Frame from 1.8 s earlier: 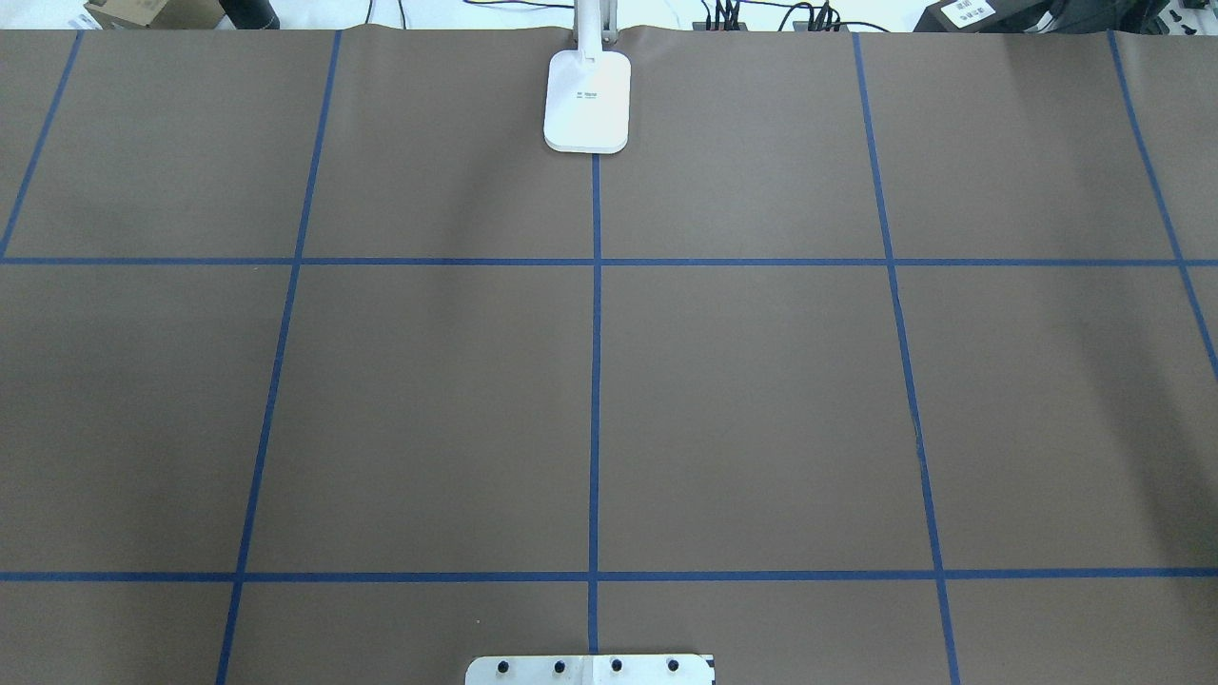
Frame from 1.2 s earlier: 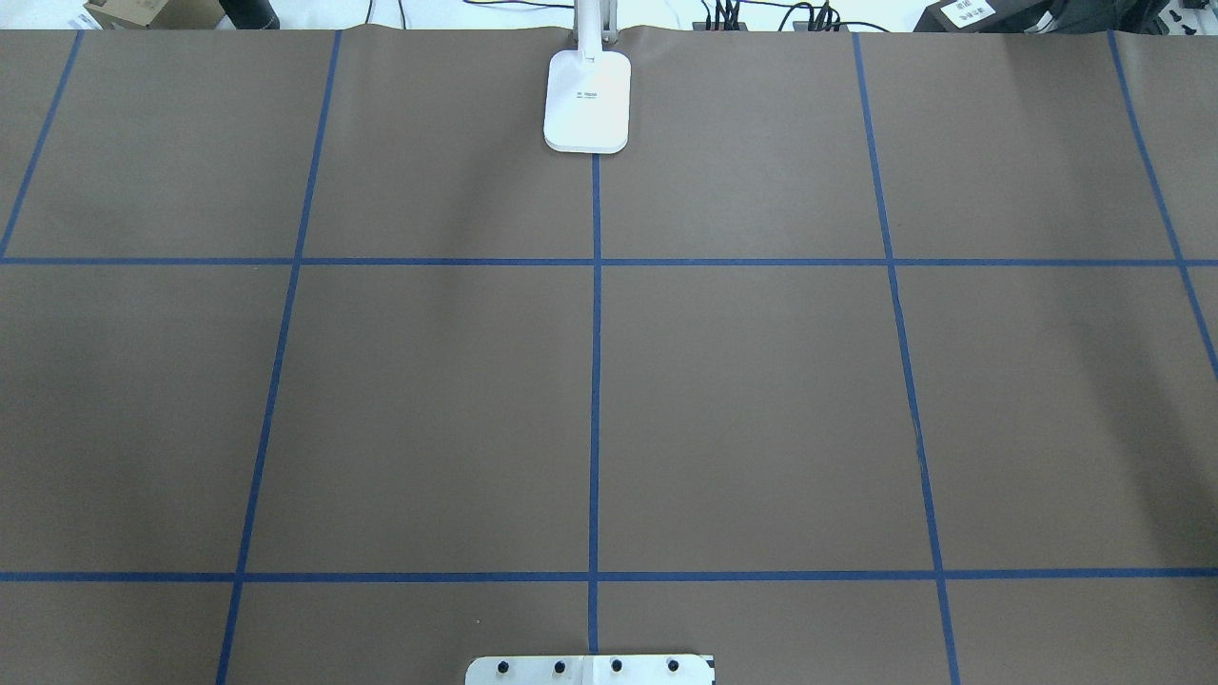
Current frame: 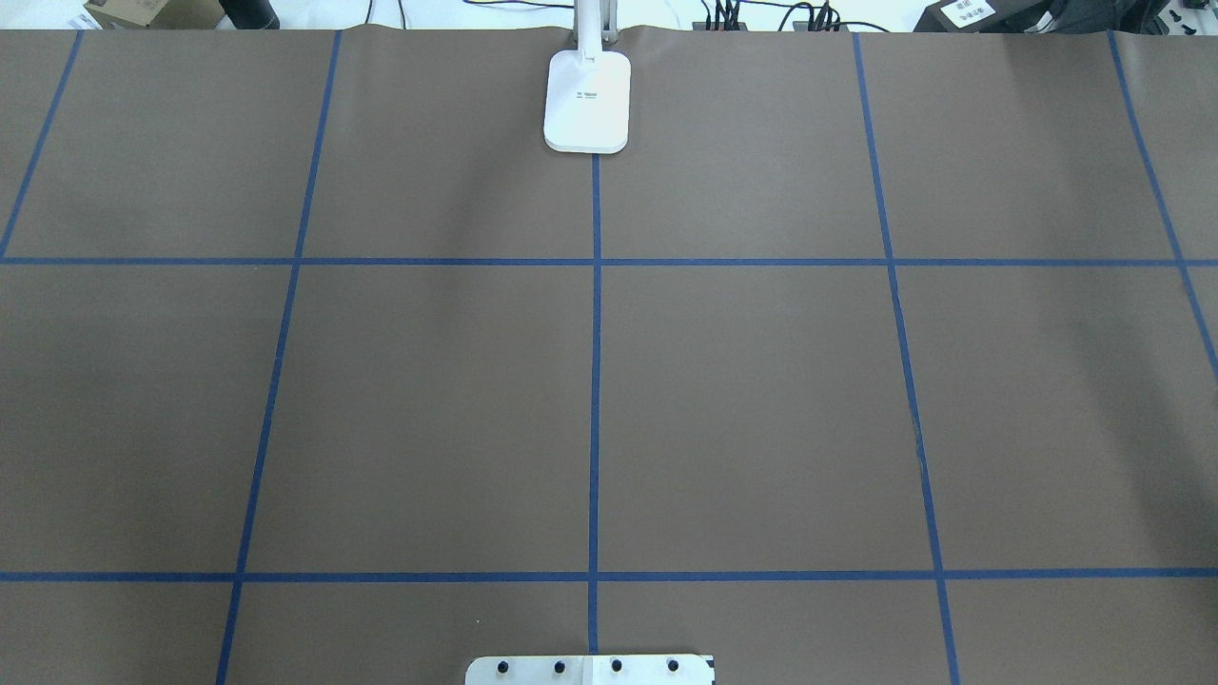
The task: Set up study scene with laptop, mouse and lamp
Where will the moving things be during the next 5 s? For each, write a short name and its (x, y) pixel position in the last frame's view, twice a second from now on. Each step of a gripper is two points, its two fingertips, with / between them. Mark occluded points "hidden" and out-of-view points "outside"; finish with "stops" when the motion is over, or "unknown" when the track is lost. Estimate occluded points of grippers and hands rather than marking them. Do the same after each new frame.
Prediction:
grey open laptop: hidden hidden hidden hidden hidden hidden (126, 359) (240, 367) (355, 375) (375, 381) (387, 379)
robot's left gripper: outside outside outside outside outside outside (20, 208)/(25, 203) (199, 240)/(203, 236) (305, 243)/(308, 239) (331, 253)/(333, 250) (350, 253)/(352, 250)

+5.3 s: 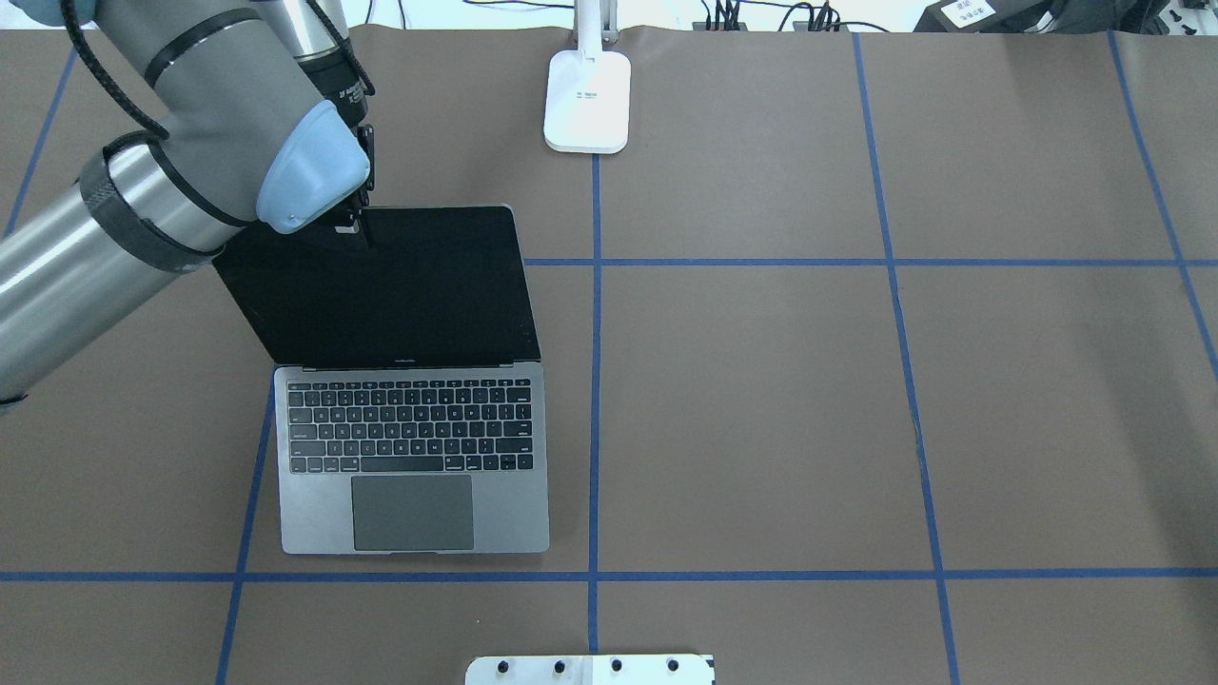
grey open laptop: (398, 373) (413, 359) (423, 350) (423, 340) (423, 334) (425, 331) stops
robot's left gripper: (363, 249)/(365, 245) (383, 235)/(384, 232) (396, 226)/(397, 223) (399, 219)/(401, 216) (400, 213)/(401, 210) (406, 210)/(407, 207) (407, 209)/(408, 206) (407, 213)/(414, 196) (398, 217)/(419, 165) (351, 171)/(376, 109) (258, 157)/(303, 94)

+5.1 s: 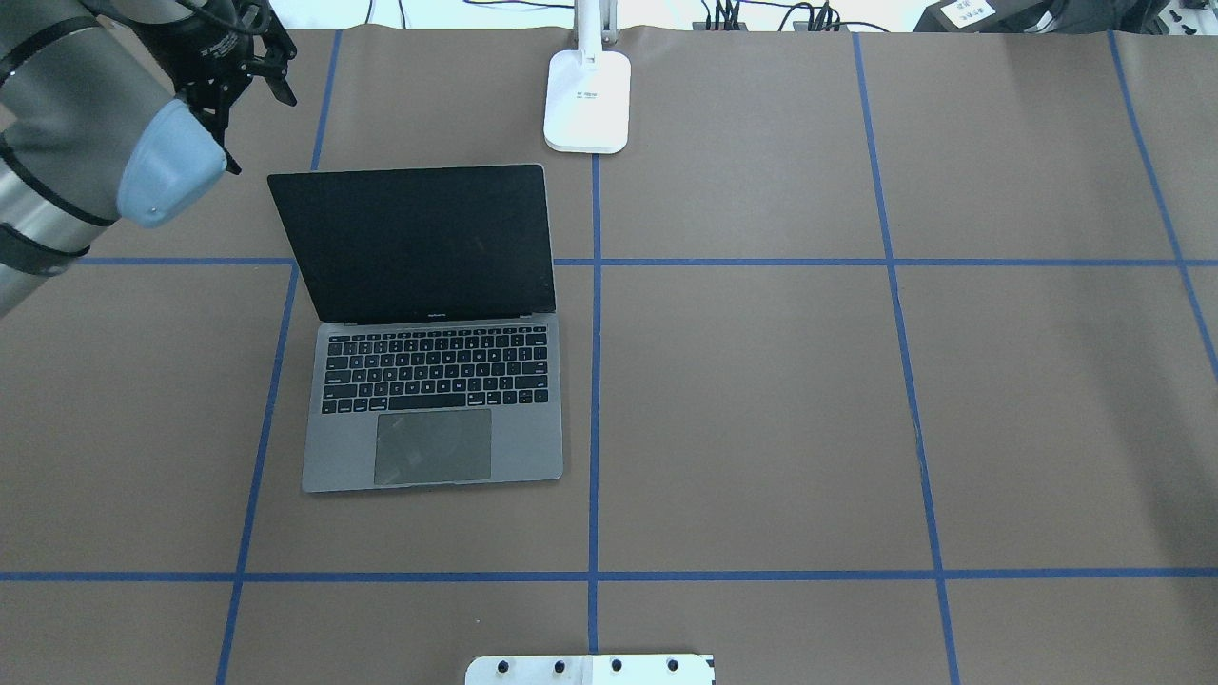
robot's left gripper: (236, 167)/(287, 106) (173, 193)/(251, 149) (116, 191)/(207, 172) (71, 187)/(164, 185) (63, 192)/(155, 195) (57, 198)/(150, 201) stops

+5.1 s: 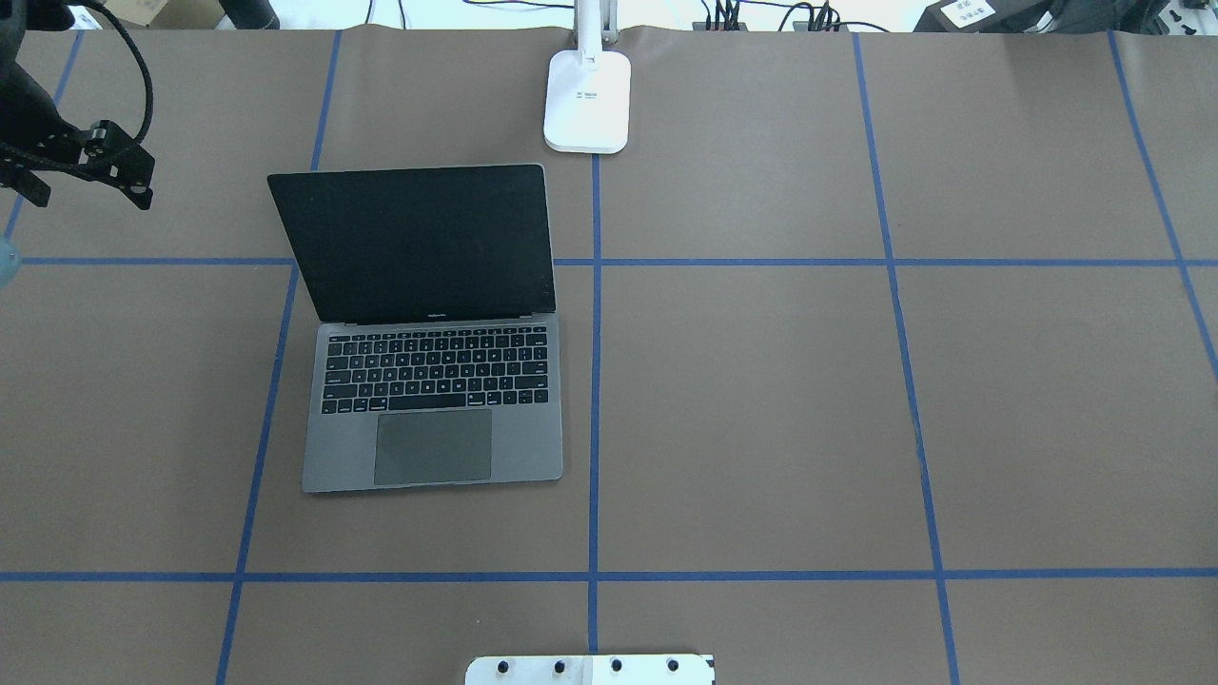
black mouse pad: hidden hidden hidden hidden hidden hidden hidden hidden (952, 407) (856, 412) (795, 406)
robot's left gripper: (50, 198)/(145, 201) (50, 197)/(144, 201) (48, 199)/(143, 203) (43, 204)/(138, 207) (28, 218)/(124, 221) (6, 239)/(103, 242) outside/(89, 257) outside/(82, 266) outside/(57, 298) outside/(41, 319) outside/(36, 325)
robot's right gripper: outside outside outside outside outside outside outside (1073, 365)/(1074, 365) (961, 362)/(961, 362) (860, 358)/(860, 358) (767, 349)/(768, 349)

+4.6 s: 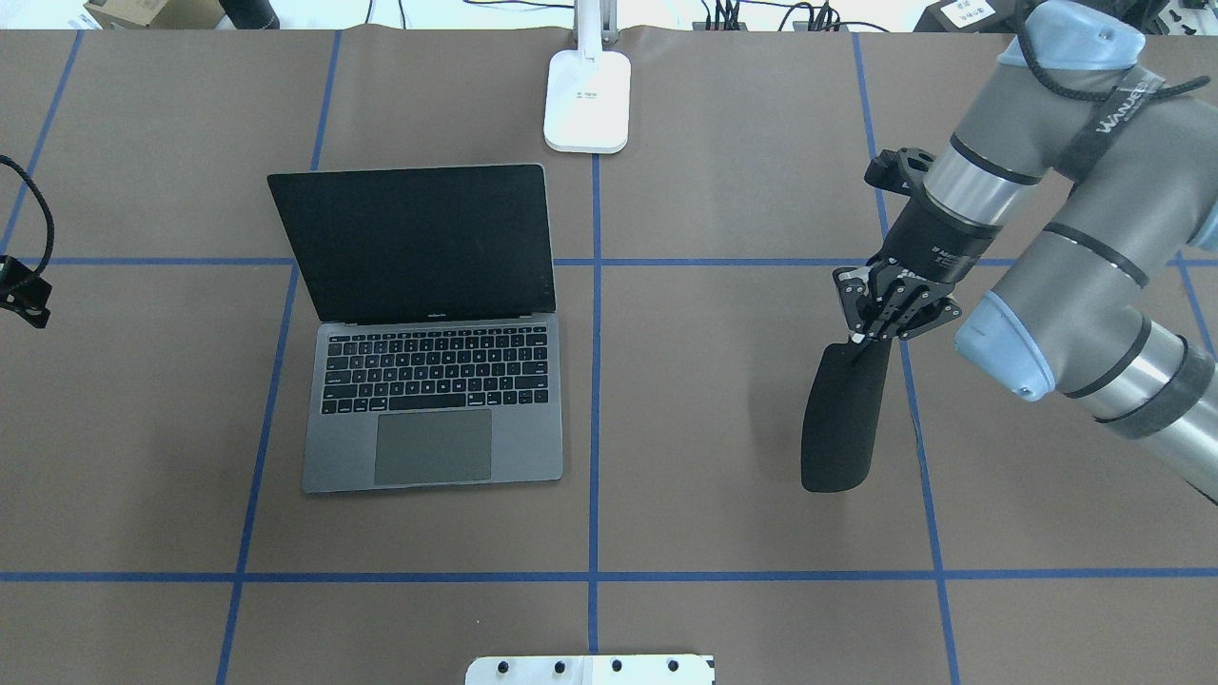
black mouse pad: (843, 413) (787, 405) (731, 398) (698, 389) (688, 384) (679, 385) (679, 393) stops
robot's right gripper: (846, 357)/(847, 357) (758, 348)/(759, 348) (701, 348)/(702, 348) (660, 343)/(660, 344) (648, 331)/(648, 331) (632, 335)/(632, 336) (626, 346)/(627, 346) (635, 340)/(635, 340) (631, 338)/(636, 339) (596, 325)/(655, 338) (595, 302)/(660, 316)

